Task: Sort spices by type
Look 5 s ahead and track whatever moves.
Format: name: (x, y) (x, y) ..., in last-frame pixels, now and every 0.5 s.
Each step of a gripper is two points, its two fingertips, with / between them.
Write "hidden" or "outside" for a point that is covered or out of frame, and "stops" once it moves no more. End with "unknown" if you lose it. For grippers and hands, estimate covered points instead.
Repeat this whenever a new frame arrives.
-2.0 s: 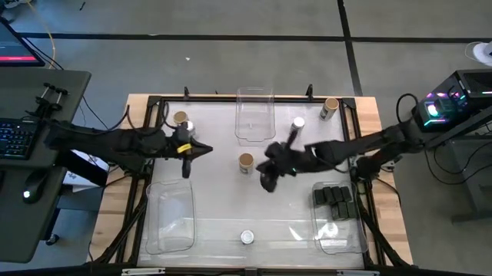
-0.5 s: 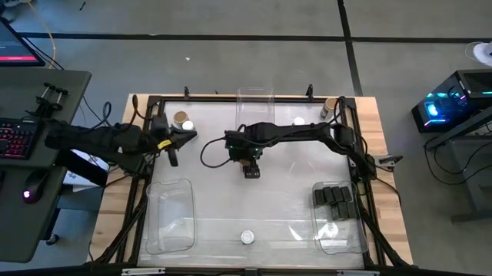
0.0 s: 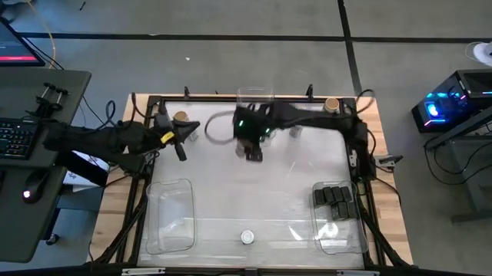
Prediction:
spice jar with tan lid: (243, 147) hidden hidden (263, 105) stops
robot's left gripper: (200, 123)/(200, 123) (210, 114)/(210, 114) (217, 114)/(217, 114) (216, 110)/(216, 110) (216, 111)/(216, 111) (215, 113)/(215, 113) (212, 112)/(212, 112) (213, 114)/(213, 114) (214, 115)/(214, 115) stops
robot's right gripper: (245, 152)/(246, 139) (265, 100)/(273, 91) (262, 98)/(271, 91) (261, 106)/(269, 99) (258, 105)/(268, 96) (277, 93)/(288, 83) (322, 98)/(337, 93) (323, 103)/(337, 100) (323, 104)/(337, 100) (322, 109)/(335, 105) (324, 113)/(335, 109)

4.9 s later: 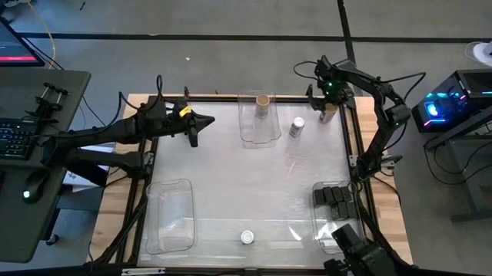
spice jar with tan lid: (328, 112) (322, 97) (266, 94) hidden hidden hidden hidden (268, 116) stops
robot's right gripper: (322, 112)/(335, 108) (316, 99)/(327, 96) (262, 94)/(271, 88) (250, 98)/(259, 89) (254, 100)/(262, 90) (252, 111)/(258, 100) (266, 119)/(270, 107) stops

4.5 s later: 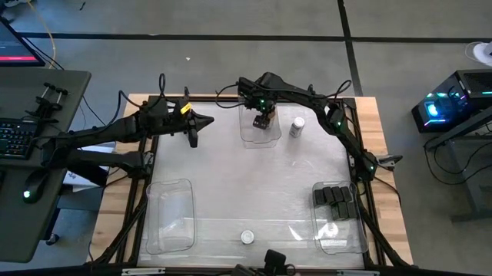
robot's left gripper: (214, 119)/(214, 119) (213, 120)/(213, 120) (213, 120)/(213, 120) (207, 111)/(207, 111) (186, 106)/(186, 106) (173, 108)/(181, 112) (174, 111)/(184, 115) (177, 114)/(188, 118) (177, 109)/(187, 113) (173, 107)/(185, 113) (171, 110)/(185, 116)
robot's right gripper: (265, 122)/(269, 110) (265, 122)/(271, 108) (269, 119)/(275, 105) (263, 106)/(271, 93) (255, 107)/(262, 95) (257, 109)/(264, 97) (255, 109)/(261, 97) stops

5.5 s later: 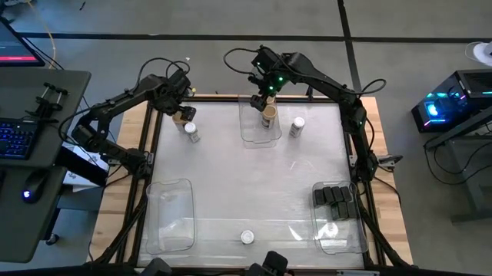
spice jar with tan lid: (181, 121) (181, 121) (171, 126) (172, 126) stops
robot's left gripper: (171, 114)/(184, 119) (172, 114)/(186, 119) (170, 114)/(181, 122) (167, 113)/(179, 122) (168, 118)/(172, 131) (175, 113)/(172, 127) (169, 115)/(172, 129) (173, 119)/(186, 123) (167, 121)/(181, 115) (169, 128)/(181, 121) (173, 127)/(182, 123)

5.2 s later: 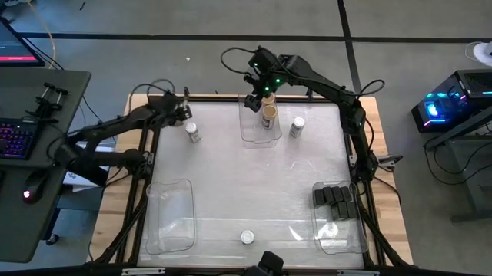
spice jar with tan lid: (175, 117) (189, 92) (214, 103) (218, 99) (216, 96) (220, 99) (219, 97) (217, 92) stops
robot's left gripper: (173, 119)/(183, 116) (186, 95)/(194, 103) (212, 98)/(216, 111) (213, 94)/(218, 107) (211, 89)/(218, 103) (220, 91)/(226, 105) (215, 87)/(222, 101) (210, 78)/(219, 91) (217, 86)/(224, 100) (217, 85)/(224, 99) (209, 78)/(221, 98)
robot's right gripper: (245, 106)/(253, 94) (240, 103)/(246, 92) (227, 108)/(230, 98) (227, 103)/(231, 92) (226, 98)/(227, 88) (224, 106)/(222, 95) (223, 103)/(222, 93) (218, 96)/(218, 87) stops

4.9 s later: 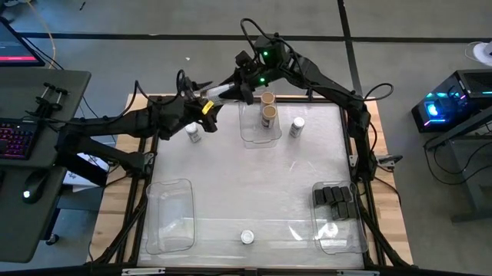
spice jar with tan lid: (218, 94) (227, 81) (232, 84) (231, 89) (228, 94) (224, 97) (224, 96) (223, 94) (221, 93) (227, 95) (243, 100)
robot's left gripper: (212, 80)/(222, 99) (195, 74)/(209, 94) (204, 88)/(214, 100) (205, 81)/(212, 98) (208, 91)/(211, 110) (205, 90)/(209, 109) (211, 89)/(215, 108) (213, 89)/(217, 105) (213, 90)/(216, 101) (213, 90)/(220, 101) (241, 90)/(245, 101)
robot's right gripper: (220, 98)/(220, 89) (228, 82)/(229, 75) (235, 83)/(236, 75) (233, 93)/(230, 83) (229, 94)/(227, 84) (227, 94)/(224, 84) (227, 94)/(224, 84) (227, 95)/(224, 85) (225, 89)/(223, 78) (247, 56)/(246, 47) (255, 61)/(255, 52)

